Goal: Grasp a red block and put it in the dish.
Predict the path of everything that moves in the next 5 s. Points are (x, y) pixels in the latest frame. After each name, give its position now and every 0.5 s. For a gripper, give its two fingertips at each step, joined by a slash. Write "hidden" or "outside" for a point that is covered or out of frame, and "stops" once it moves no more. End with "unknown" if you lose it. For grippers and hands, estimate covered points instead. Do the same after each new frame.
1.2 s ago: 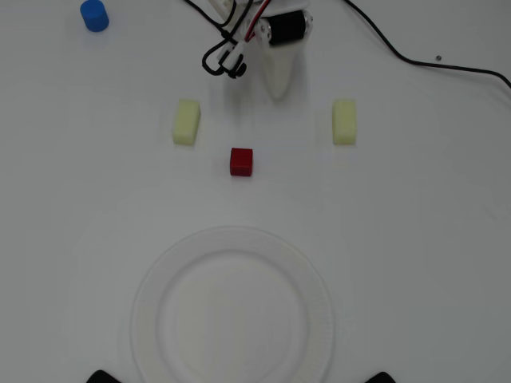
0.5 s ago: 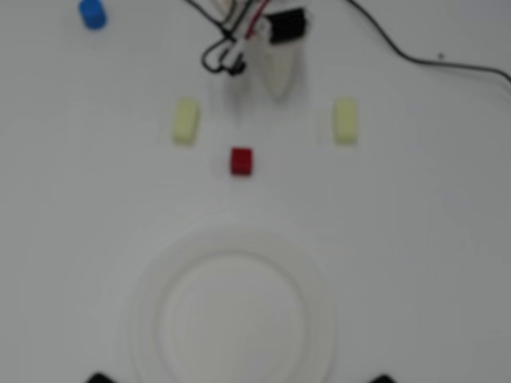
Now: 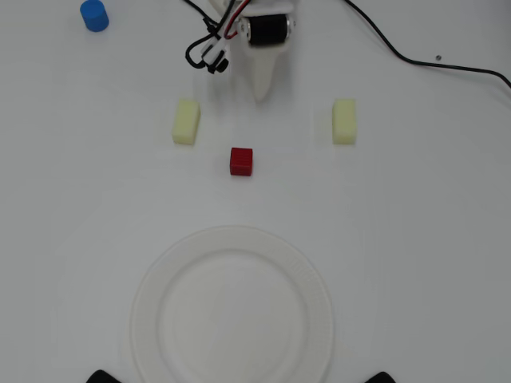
red block: (241, 162) (241, 162) (241, 162) (241, 160) (240, 148) (239, 136) (235, 224) (237, 308) (249, 279) (253, 305) (255, 330)
white robot gripper: (259, 101)/(259, 95) (264, 99)/(263, 87) (266, 184)/(262, 141) (248, 195)/(246, 153) (246, 174)/(243, 142) (244, 153)/(239, 132) (240, 241)/(236, 216) (243, 328)/(239, 295) (255, 298)/(249, 267) (263, 307)/(253, 247) (272, 276)/(258, 201)

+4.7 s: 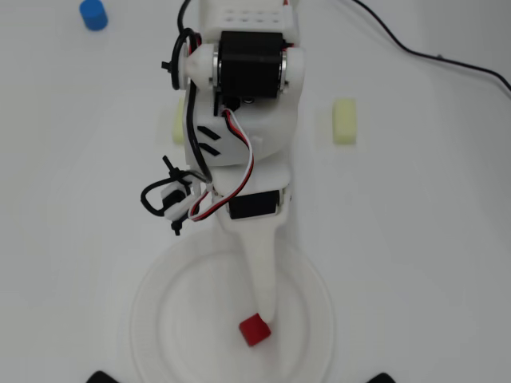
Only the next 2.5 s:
white robot gripper: (268, 321)/(255, 242) (275, 246)/(260, 175) (262, 169)/(255, 132) (255, 115)/(254, 106) (263, 103)/(262, 97) (269, 97)/(268, 92)

